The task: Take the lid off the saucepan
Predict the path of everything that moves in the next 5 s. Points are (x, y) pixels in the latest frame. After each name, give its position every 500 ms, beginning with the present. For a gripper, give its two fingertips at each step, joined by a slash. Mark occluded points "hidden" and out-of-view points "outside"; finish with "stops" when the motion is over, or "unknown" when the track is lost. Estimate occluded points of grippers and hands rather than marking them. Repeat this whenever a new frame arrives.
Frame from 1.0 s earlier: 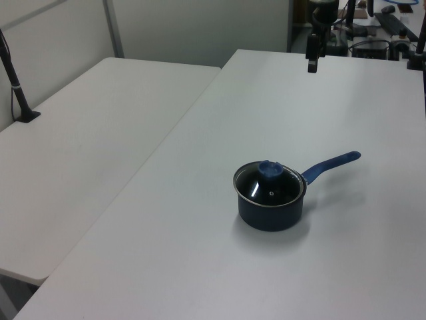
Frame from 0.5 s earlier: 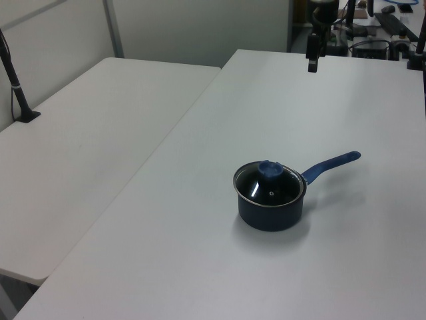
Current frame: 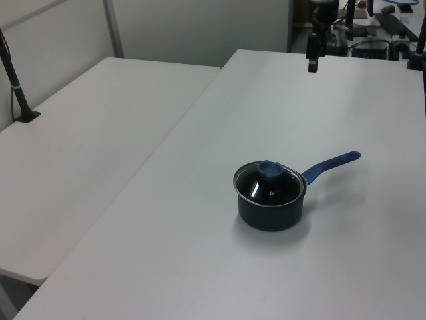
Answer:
glass lid with blue knob: (270, 182) (270, 182) (270, 182) (270, 182) (269, 182) (266, 185) (262, 177) (260, 148) (270, 124) (284, 141) (287, 149)
gripper: (321, 58)/(313, 72) (319, 61)/(312, 75) (307, 94)/(305, 110) (282, 140)/(278, 159) (275, 159)/(270, 180) (270, 170)/(267, 185) (266, 165)/(263, 178) (266, 134)/(260, 145) (276, 112)/(270, 122) (288, 131)/(284, 143) (291, 138)/(287, 150)

